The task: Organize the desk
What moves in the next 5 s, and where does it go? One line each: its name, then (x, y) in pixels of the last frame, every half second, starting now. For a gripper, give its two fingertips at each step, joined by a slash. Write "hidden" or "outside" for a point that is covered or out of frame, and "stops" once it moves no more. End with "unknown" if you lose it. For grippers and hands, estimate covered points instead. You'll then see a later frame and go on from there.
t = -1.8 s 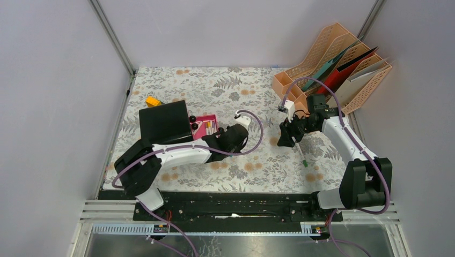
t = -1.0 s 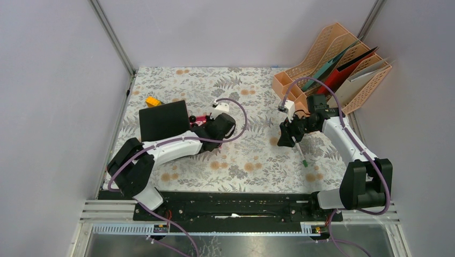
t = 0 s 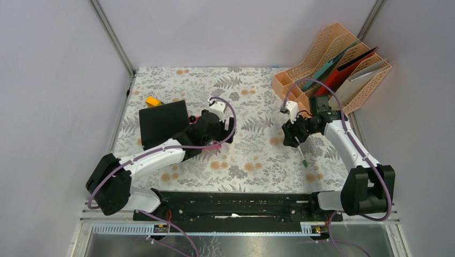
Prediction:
white marker with green cap: (301, 155) (301, 155) (301, 155) (304, 151) (301, 149) (289, 141) (277, 135) (272, 133) (272, 133) (272, 133) hidden
robot's left gripper: (217, 126)/(234, 131) (225, 132)/(241, 139) (227, 132)/(242, 139) (227, 135)/(242, 141) (237, 137)/(249, 143) (245, 138)/(255, 144) (259, 141)/(268, 146) (268, 137)/(274, 139) (274, 136)/(275, 137) (274, 137)/(274, 137) (249, 134)/(250, 134)
robot's right gripper: (284, 144)/(290, 136) (297, 154)/(305, 147) (299, 156)/(305, 151) (301, 152)/(303, 151) (298, 149)/(300, 148) (279, 132)/(280, 131) (270, 130)/(270, 129) (269, 131)/(269, 130) (269, 132)/(269, 131) (269, 133)/(270, 129) (270, 136)/(274, 128)

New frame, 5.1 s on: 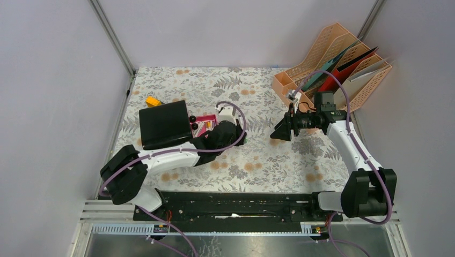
robot's left gripper: (244, 133)/(245, 133) (212, 130)/(213, 130) (203, 130)/(210, 130) (215, 128)/(222, 129) (227, 135)/(227, 135) (211, 133)/(215, 134) (196, 134)/(202, 134) (201, 133)/(211, 135) (216, 117)/(234, 122) (210, 106)/(228, 111) (202, 103)/(219, 108)
robot's right gripper: (270, 136)/(274, 128) (271, 136)/(276, 128) (271, 136)/(276, 128) (272, 136)/(277, 128) (272, 136)/(277, 127) (273, 136)/(278, 127) (273, 136)/(278, 128) (273, 136)/(279, 127) (274, 136)/(279, 127) (277, 133)/(283, 123) (288, 106)/(304, 93)

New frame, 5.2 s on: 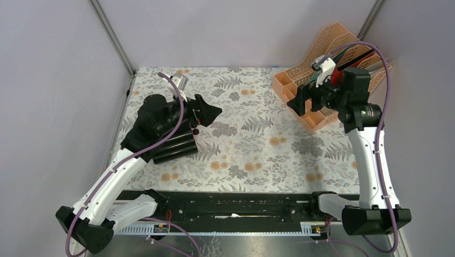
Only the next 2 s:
robot's left gripper: (205, 104)/(222, 109) (220, 108)/(234, 114) (226, 90)/(240, 103) (230, 80)/(245, 92) (215, 77)/(232, 84)
robot's right gripper: (288, 102)/(305, 92) (292, 91)/(311, 80) (289, 82)/(302, 65) (284, 74)/(297, 62) (284, 70)/(300, 63)

